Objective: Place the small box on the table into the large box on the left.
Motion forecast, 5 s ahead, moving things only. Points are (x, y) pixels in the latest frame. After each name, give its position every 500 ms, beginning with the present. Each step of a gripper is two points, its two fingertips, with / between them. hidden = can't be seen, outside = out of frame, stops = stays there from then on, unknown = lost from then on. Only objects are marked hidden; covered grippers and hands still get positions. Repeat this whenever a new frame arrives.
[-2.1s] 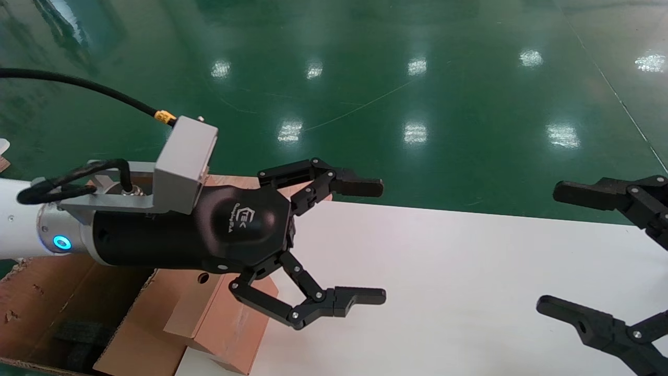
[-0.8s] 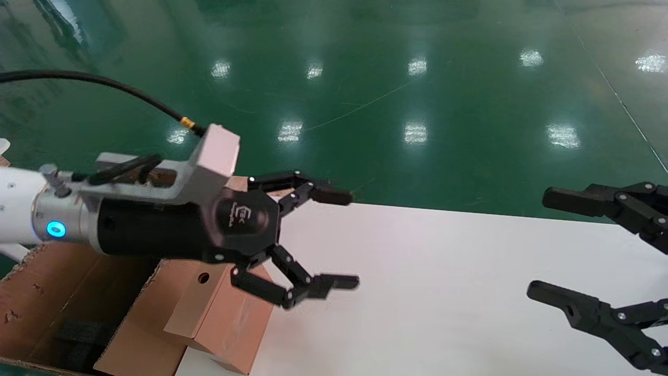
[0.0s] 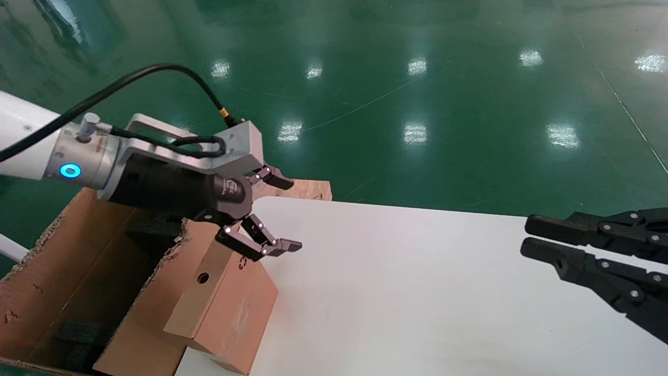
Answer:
left gripper: (292, 185)/(301, 245) (217, 174)/(243, 216) (203, 191)/(229, 217) (219, 189)/(244, 210) (223, 201)/(246, 219) (231, 201)/(254, 216) (230, 206)/(254, 215) (216, 226)/(246, 236) (198, 254)/(238, 270) (200, 263)/(244, 276) (195, 275)/(240, 287)

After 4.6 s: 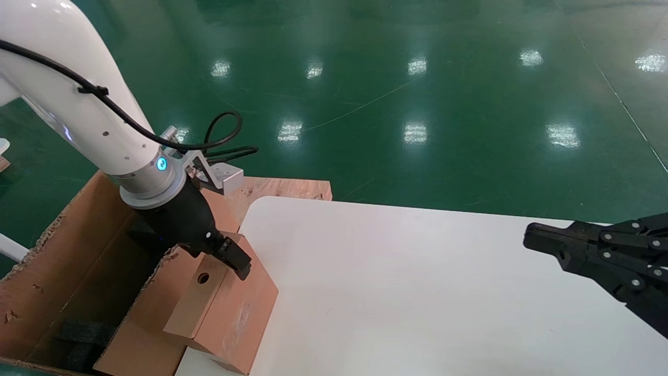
small cardboard box: (222, 302) (222, 302) (222, 302) (222, 302) (222, 302) (222, 302) (229, 271) (239, 220) (186, 114) (124, 163) (88, 219)
left gripper: (201, 263)/(245, 276) (193, 278)/(238, 290) (190, 284)/(236, 297) (196, 281)/(242, 293) (199, 284)/(242, 296) (204, 285)/(237, 295) (210, 256)/(238, 264) (216, 206)/(244, 214) (159, 102)/(187, 110) (99, 150)/(127, 157) (66, 205)/(94, 212)
right gripper: (526, 233)/(524, 239) (526, 233)/(524, 239) (526, 233)/(524, 239) (526, 233)/(524, 239) (527, 225)/(523, 246) (534, 209)/(524, 267) (545, 197)/(530, 287) (555, 190)/(539, 303) stops

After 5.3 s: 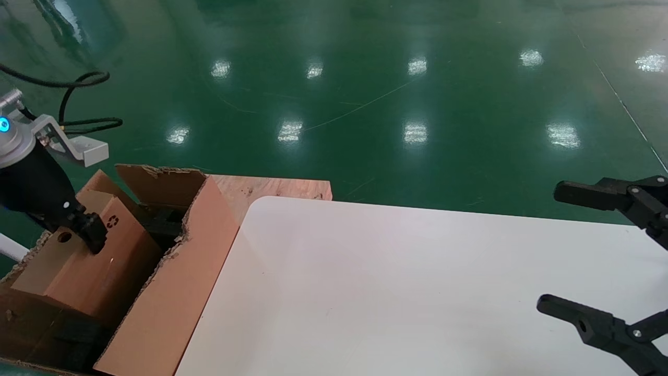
small cardboard box: (89, 260) (92, 258) (74, 265) (63, 271) (56, 278) (51, 284) (49, 291) (32, 295) (39, 287) (55, 283) (103, 310)
large open cardboard box: (115, 276) (115, 276) (115, 276) (114, 276) (112, 277) (110, 279) (105, 282) (93, 283) (100, 283) stops
left gripper: (69, 244)/(97, 252) (72, 245)/(99, 252) (55, 252)/(83, 259) (43, 257)/(72, 265) (33, 262)/(62, 270) (25, 267)/(54, 275) (20, 276)/(50, 284) (2, 278)/(30, 287) (10, 267)/(42, 275) (3, 267)/(41, 279) (23, 246)/(62, 259)

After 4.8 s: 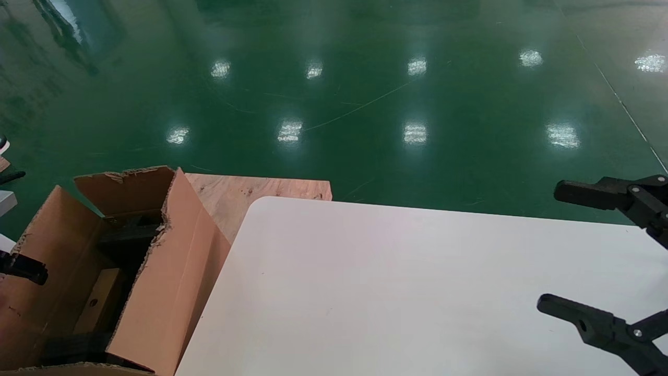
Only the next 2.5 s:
left gripper: (3, 266)/(45, 279) (53, 215)/(87, 229) (178, 161)/(202, 172) (235, 171)/(256, 186) (297, 189)/(316, 214) (367, 217)/(386, 264)

